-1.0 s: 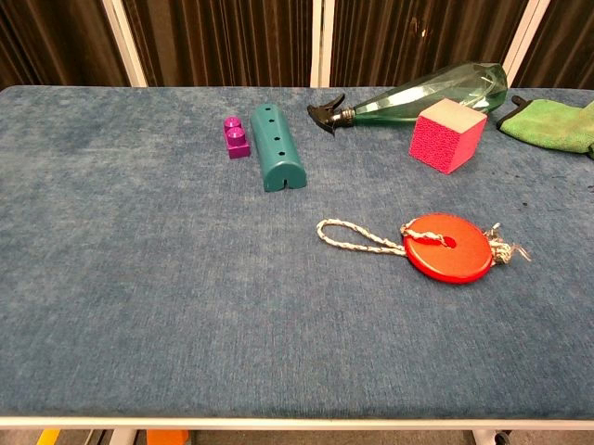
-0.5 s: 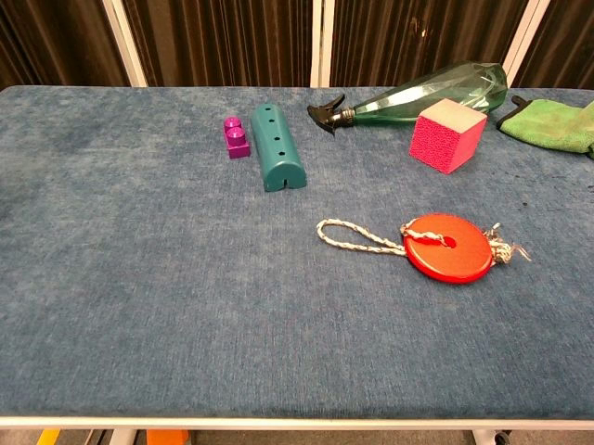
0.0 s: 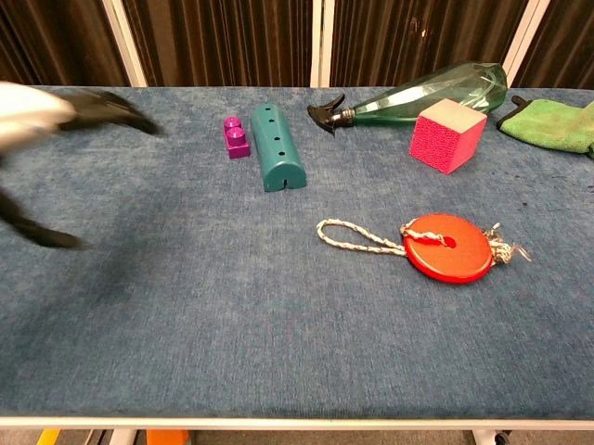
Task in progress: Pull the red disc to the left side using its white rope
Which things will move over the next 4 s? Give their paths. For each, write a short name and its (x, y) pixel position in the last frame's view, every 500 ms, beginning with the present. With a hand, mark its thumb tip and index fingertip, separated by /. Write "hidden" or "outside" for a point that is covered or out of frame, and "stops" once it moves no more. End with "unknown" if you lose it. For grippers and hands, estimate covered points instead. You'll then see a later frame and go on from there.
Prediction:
red disc with white rope: (448, 248) (448, 248) (448, 248) (448, 248) (401, 245) (332, 238) (280, 225) (84, 192) (31, 183)
white robot hand with black fingers: (81, 244)/(160, 132) (247, 288)/(329, 200) (280, 306)/(351, 233) (266, 296)/(319, 243) (232, 293)/(258, 243) (183, 254)/(161, 211) (90, 174)/(59, 136) outside outside

